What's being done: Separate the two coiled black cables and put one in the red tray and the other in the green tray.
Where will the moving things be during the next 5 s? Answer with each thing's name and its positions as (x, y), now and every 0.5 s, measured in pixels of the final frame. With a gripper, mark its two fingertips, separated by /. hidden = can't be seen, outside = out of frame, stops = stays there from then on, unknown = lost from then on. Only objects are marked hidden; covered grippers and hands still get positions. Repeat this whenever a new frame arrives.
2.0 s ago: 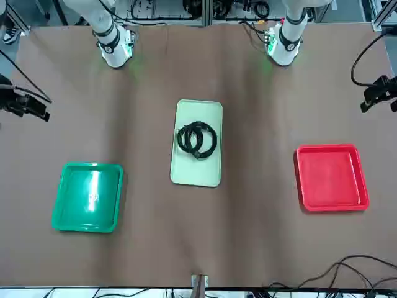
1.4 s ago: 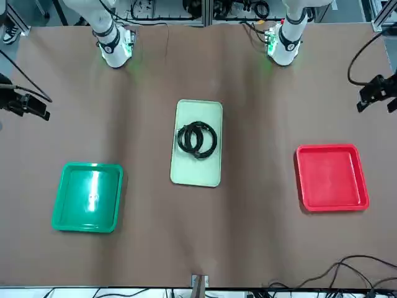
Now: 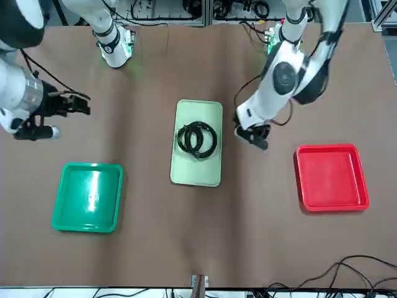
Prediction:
small coiled black cable: (190, 139) (190, 139) (190, 139) (190, 140) (190, 142) (189, 144) (187, 149) (187, 155) (175, 138) (166, 126) (161, 118)
large coiled black cable: (200, 140) (200, 140) (200, 140) (200, 140) (199, 142) (198, 143) (197, 147) (195, 148) (185, 130) (179, 117) (173, 109)
left gripper: (90, 112)/(87, 107) (101, 111)/(100, 107) (112, 111)/(111, 108) (123, 115)/(121, 112) (128, 117)/(126, 113) (133, 120)/(131, 115) (136, 125)/(134, 121) (137, 128)/(136, 124) (142, 129)/(141, 124) (145, 124)/(142, 124) (145, 114)/(139, 123)
right gripper: (236, 132)/(248, 140) (209, 142)/(220, 149) (199, 151)/(211, 155) (195, 151)/(207, 155) (196, 150)/(204, 154) (196, 149)/(202, 153) (193, 145)/(197, 149) (191, 139)/(195, 143) (185, 116)/(189, 120) (181, 100)/(183, 105) (177, 90)/(179, 95)

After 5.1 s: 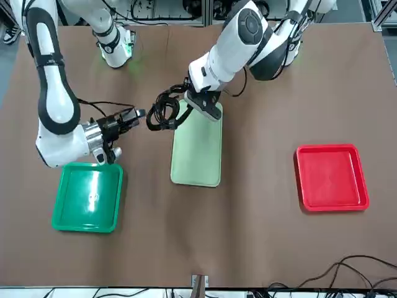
small coiled black cable: (159, 117) (159, 116) (159, 116) (157, 117) (151, 120) (146, 122) (127, 142) (101, 172) (93, 189) (91, 194) (91, 195)
large coiled black cable: (172, 107) (172, 107) (172, 107) (173, 107) (174, 106) (175, 106) (197, 116) (233, 134) (285, 160) (322, 168) (334, 172)
left gripper: (145, 112)/(138, 122) (147, 110)/(143, 124) (149, 107)/(147, 125) (147, 107)/(147, 126) (141, 114)/(141, 126) (135, 120)/(134, 127) (117, 138)/(116, 142) (91, 164)/(89, 169) (85, 179)/(83, 184) (78, 183)/(79, 187) (64, 183)/(66, 187)
right gripper: (176, 88)/(178, 92) (176, 87)/(178, 92) (176, 87)/(178, 92) (176, 87)/(178, 92) (176, 86)/(178, 91) (177, 85)/(179, 90) (200, 96)/(202, 100) (238, 113)/(240, 118) (300, 141)/(301, 147) (338, 151)/(339, 157) (349, 156)/(350, 162)

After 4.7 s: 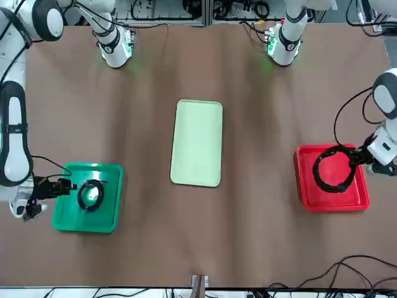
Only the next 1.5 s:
large coiled black cable: (334, 169) (333, 174) (332, 180) (331, 183)
left gripper: (74, 183)/(76, 188) (57, 183)/(59, 187) (41, 157)/(42, 161) (42, 110)/(43, 115)
right gripper: (351, 153)/(352, 159) (348, 158)/(349, 164) (353, 162)/(366, 168) (350, 154)/(374, 157)

